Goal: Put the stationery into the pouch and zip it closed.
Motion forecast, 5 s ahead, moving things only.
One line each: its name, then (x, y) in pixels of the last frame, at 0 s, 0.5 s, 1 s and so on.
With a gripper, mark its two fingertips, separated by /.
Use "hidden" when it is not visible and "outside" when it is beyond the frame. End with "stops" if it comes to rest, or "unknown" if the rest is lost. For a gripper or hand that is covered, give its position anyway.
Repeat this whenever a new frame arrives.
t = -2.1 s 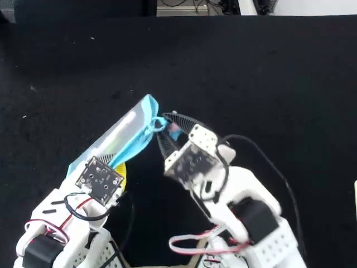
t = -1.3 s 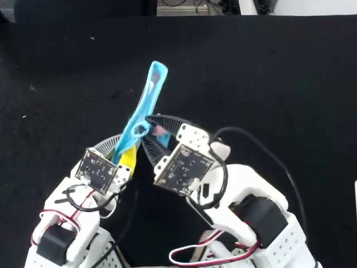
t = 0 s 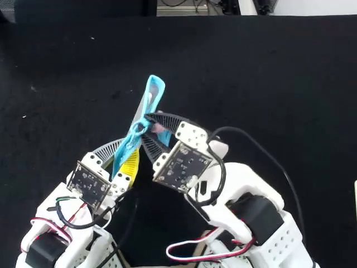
translucent zip pouch with blue trim: (135, 127) (137, 128) (136, 126) (136, 125) (138, 125) (138, 125) (138, 125) (139, 125) (139, 127) (94, 114) (65, 110)
left gripper: (131, 137)/(137, 142) (133, 138)/(139, 142) (132, 137)/(138, 141) (130, 136)/(137, 140) (130, 136)/(137, 140) (130, 136)/(137, 140) (130, 136)/(137, 140) (130, 137)/(137, 142) (130, 139)/(137, 143) (87, 124)/(95, 128) (59, 101)/(67, 104)
right gripper: (140, 131)/(144, 116) (148, 124)/(153, 109) (150, 113)/(157, 98) (152, 101)/(159, 86) (160, 89)/(167, 76) (165, 80)/(172, 69) (170, 72)/(176, 62) (177, 68)/(191, 57) (180, 89)/(206, 71) (190, 113)/(213, 101) (199, 121)/(215, 115)

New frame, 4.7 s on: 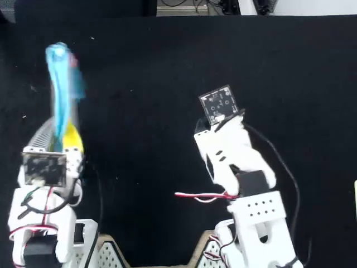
translucent zip pouch with blue trim: (63, 106) (66, 113) (65, 108) (52, 81) (110, 92) (132, 97) (155, 103) (159, 116) (163, 128) stops
left gripper: (59, 114)/(68, 117) (58, 92)/(66, 95) (59, 65)/(66, 66) (54, 49)/(61, 51) (130, 65)/(137, 68) (149, 80)/(163, 84) (169, 94)/(189, 100) (117, 116)/(134, 121) (65, 138)/(80, 142) (68, 158)/(78, 160) (70, 167)/(78, 169)
right gripper: (199, 119)/(216, 113) (199, 121)/(214, 116) (199, 122)/(213, 118) (199, 122)/(213, 118) (229, 118)/(245, 119) (228, 118)/(244, 119) (226, 118)/(243, 119) (221, 118)/(237, 119) (215, 118)/(230, 118) (225, 141)/(235, 140) (229, 154)/(236, 153)

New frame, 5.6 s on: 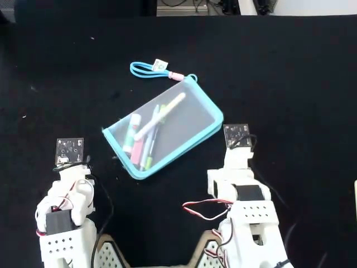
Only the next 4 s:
right gripper: (228, 161)/(234, 160) (228, 161)/(234, 160) (223, 161)/(232, 160) (222, 165)/(231, 163) (230, 172)/(237, 171) stops

